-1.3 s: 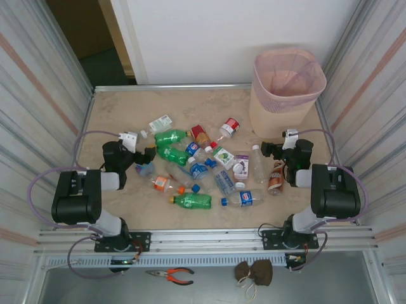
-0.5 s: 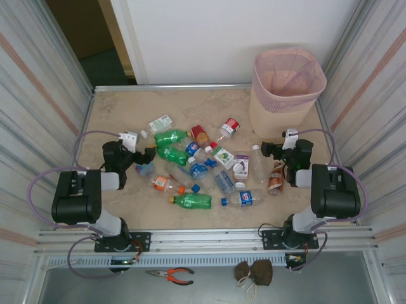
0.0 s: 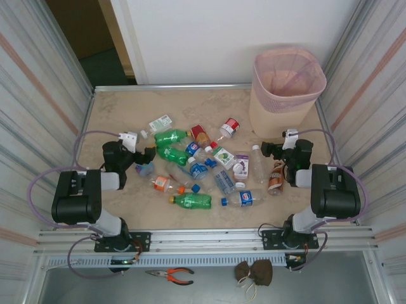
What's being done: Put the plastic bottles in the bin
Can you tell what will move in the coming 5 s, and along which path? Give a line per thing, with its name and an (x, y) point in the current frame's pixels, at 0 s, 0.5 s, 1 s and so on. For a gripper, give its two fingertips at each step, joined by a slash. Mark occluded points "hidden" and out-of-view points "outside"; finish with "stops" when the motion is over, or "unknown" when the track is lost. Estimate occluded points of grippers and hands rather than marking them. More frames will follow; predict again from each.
brown-labelled bottle: (276, 179) (276, 179) (276, 179) (276, 179) (276, 179) (276, 179) (276, 179) (280, 175) (290, 145) (296, 92) (289, 77)
robot's left gripper: (135, 140)/(154, 146) (136, 141)/(155, 148) (136, 135)/(156, 142) (133, 131)/(154, 132) (141, 135)/(161, 136) (142, 137)/(160, 139) stops
robot's right gripper: (265, 141)/(284, 139) (264, 141)/(285, 139) (268, 147)/(290, 148) (278, 152)/(297, 160) (276, 159)/(291, 166) (273, 162)/(285, 167) (274, 164)/(282, 168) (278, 160)/(285, 163) (290, 126)/(298, 128) (302, 68)/(312, 70) (291, 41)/(301, 41)

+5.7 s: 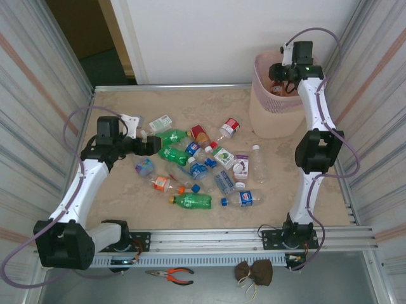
water bottle with light blue cap: (142, 163) (142, 163) (142, 163) (142, 163) (142, 163) (142, 164) (144, 165) (143, 163) (138, 148) (149, 122) (197, 129)
robot's left gripper: (142, 139)/(161, 142) (143, 139)/(161, 142) (143, 139)/(161, 142) (142, 140)/(160, 142) (131, 150)/(151, 146) (130, 168)/(149, 159) (140, 175)/(155, 164) (143, 174)/(155, 165) (136, 160)/(148, 153) (150, 136)/(161, 138) (194, 140)/(198, 153)
robot's right gripper: (272, 72)/(279, 72) (262, 95)/(269, 95) (257, 99)/(267, 100) (261, 92)/(271, 93) (276, 72)/(288, 73) (277, 78)/(291, 80) (277, 85)/(291, 86) (278, 87)/(292, 89) (276, 87)/(290, 88) (247, 92)/(259, 90) (223, 102)/(232, 92)

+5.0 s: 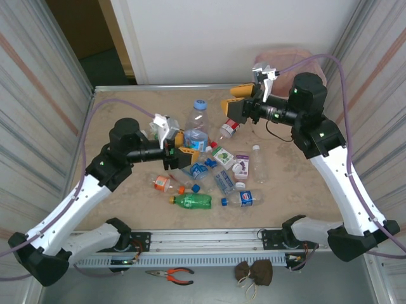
water bottle with light blue cap: (197, 129) (209, 133) (211, 136) (215, 132) (249, 104) (291, 70) hidden hidden hidden hidden hidden
robot's left gripper: (194, 140)/(199, 153) (207, 143)/(209, 158) (210, 146)/(210, 160) (209, 141)/(210, 161) (191, 140)/(198, 161) (185, 142)/(194, 161) (186, 143)/(195, 161) (187, 144)/(196, 161) (187, 146)/(196, 163) stops
robot's right gripper: (222, 102)/(231, 92) (214, 116)/(216, 101) (211, 113)/(213, 104) (213, 110)/(215, 103) (258, 59)/(264, 57) (301, 40)/(308, 42) (292, 68)/(299, 68) (278, 92)/(284, 92) (273, 108)/(283, 108) (273, 104)/(287, 104) (281, 87)/(297, 87)

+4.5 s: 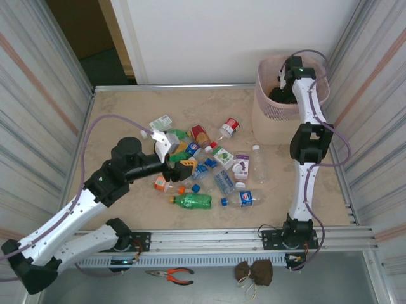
bottle with orange label and cap: (165, 184) (165, 184) (165, 184) (165, 184) (165, 184) (165, 184) (162, 180) (156, 163) (165, 135) (183, 126) (189, 127)
robot's left gripper: (188, 147)/(197, 163) (187, 148)/(198, 162) (172, 154)/(187, 158) (147, 186)/(162, 173) (148, 194)/(154, 174) (153, 191)/(158, 172) (151, 185)/(154, 171) (144, 167)/(145, 153) (152, 123)/(156, 118) (182, 111)/(183, 123) (193, 114)/(194, 128)
robot's right gripper: (273, 104)/(287, 104) (280, 87)/(296, 87) (277, 74)/(295, 73) (268, 85)/(286, 83) (270, 87)/(289, 85) (270, 89)/(289, 87) (269, 90)/(288, 88) (254, 100)/(272, 96) (213, 122)/(225, 110) (198, 131)/(204, 115) (193, 144)/(193, 124)

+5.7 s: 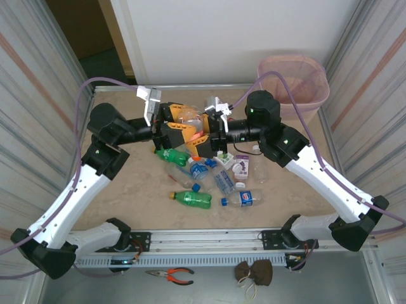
bottle with orange label and cap: (192, 129) (209, 116) (255, 89) (293, 68) hidden hidden hidden hidden hidden hidden hidden
robot's left gripper: (194, 115)/(195, 129) (182, 110)/(188, 129) (173, 113)/(184, 128) (176, 116)/(186, 129) (181, 119)/(191, 132) (180, 119)/(191, 131) (180, 120)/(190, 131) (180, 120)/(190, 131) (178, 123)/(189, 133) (171, 125)/(184, 131) (147, 129)/(161, 132)
robot's right gripper: (187, 145)/(188, 129) (197, 131)/(199, 119) (255, 83)/(266, 79) (291, 73)/(304, 72) (292, 94)/(303, 92) (287, 109)/(300, 106) (284, 111)/(301, 108) (285, 108)/(305, 104) (289, 91)/(312, 89) (284, 79)/(304, 82) (278, 89)/(298, 92)

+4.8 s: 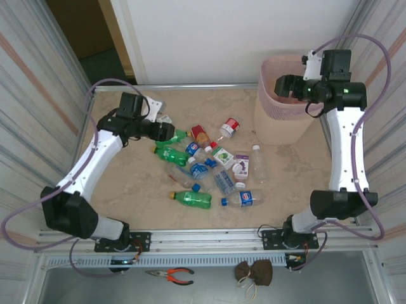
clear square bottle with white label: (158, 125) (158, 125) (158, 125) (158, 125) (158, 125) (157, 120) (156, 94) (173, 82) (200, 91) (210, 100) (213, 101)
robot's left gripper: (159, 127)/(173, 132) (134, 133)/(148, 137) (139, 130)/(150, 139) (143, 129)/(151, 138) (143, 134)/(149, 139) (143, 131)/(147, 136) (144, 111)/(150, 115) (164, 98)/(168, 104) (203, 116)/(201, 126) (208, 121)/(205, 132) (208, 120)/(205, 131)
robot's right gripper: (279, 86)/(298, 89) (275, 93)/(294, 96) (274, 93)/(293, 96) (273, 94)/(292, 96) (273, 95)/(292, 98) (274, 95)/(293, 97) (267, 96)/(284, 97) (239, 96)/(253, 85) (218, 114)/(225, 86) (210, 124)/(214, 95) (209, 117)/(213, 97)

